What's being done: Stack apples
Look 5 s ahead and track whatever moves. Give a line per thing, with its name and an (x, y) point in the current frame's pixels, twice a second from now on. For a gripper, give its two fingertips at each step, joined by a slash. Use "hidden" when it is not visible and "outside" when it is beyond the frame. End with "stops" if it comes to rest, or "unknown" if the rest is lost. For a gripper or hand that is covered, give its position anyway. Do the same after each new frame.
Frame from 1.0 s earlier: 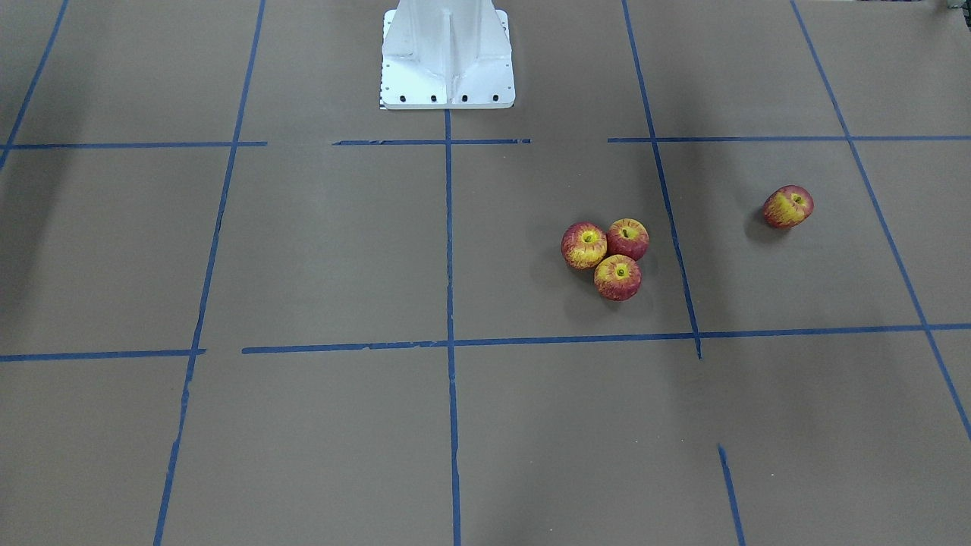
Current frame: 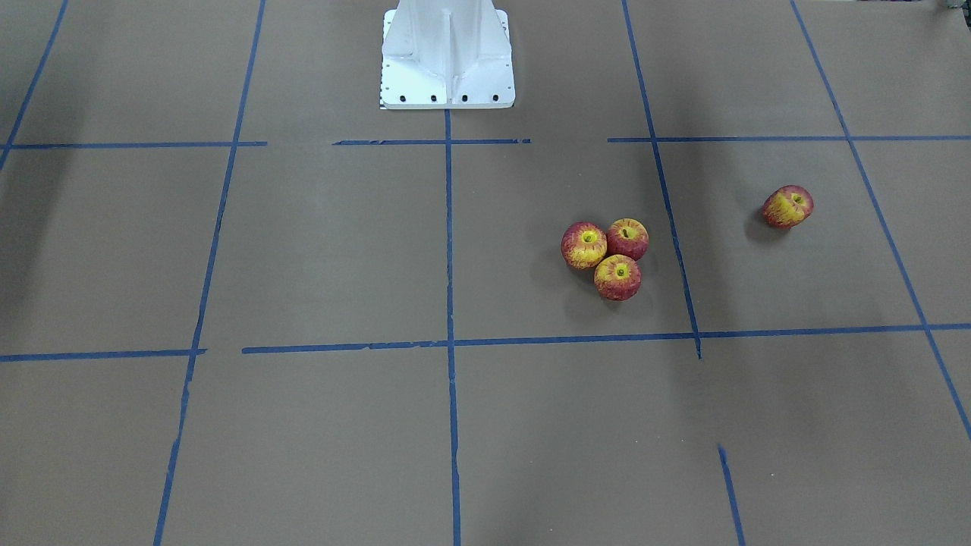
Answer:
red-yellow apple: (787, 206) (787, 206) (787, 206) (787, 206) (787, 206) (787, 206) (787, 206) (740, 215) (687, 226) (658, 230) (641, 231)
robot's left gripper: outside outside/(964, 167) (892, 197)/(844, 191) (843, 199)/(798, 198) (823, 206)/(778, 205) (809, 204)/(764, 203) (802, 203)/(761, 203) (778, 201)/(743, 200) (704, 219)/(665, 221) (658, 230)/(618, 234) (645, 231)/(606, 236)

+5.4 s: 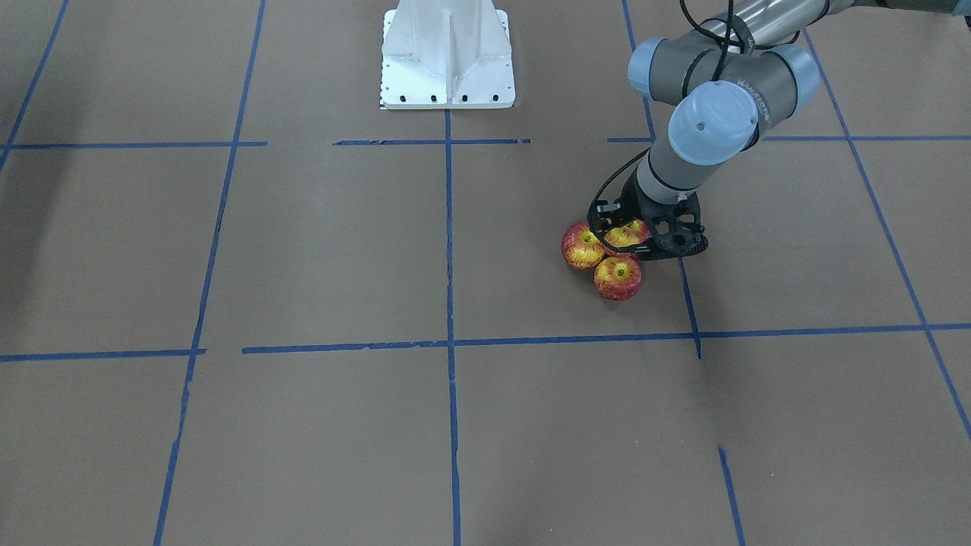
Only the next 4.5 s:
robot's left gripper: (638, 228)/(600, 233) (634, 228)/(595, 232) (635, 231)/(596, 235) (643, 228)/(592, 234) (714, 230)/(656, 234) (866, 225)/(802, 223) outside/(950, 196) outside outside outside

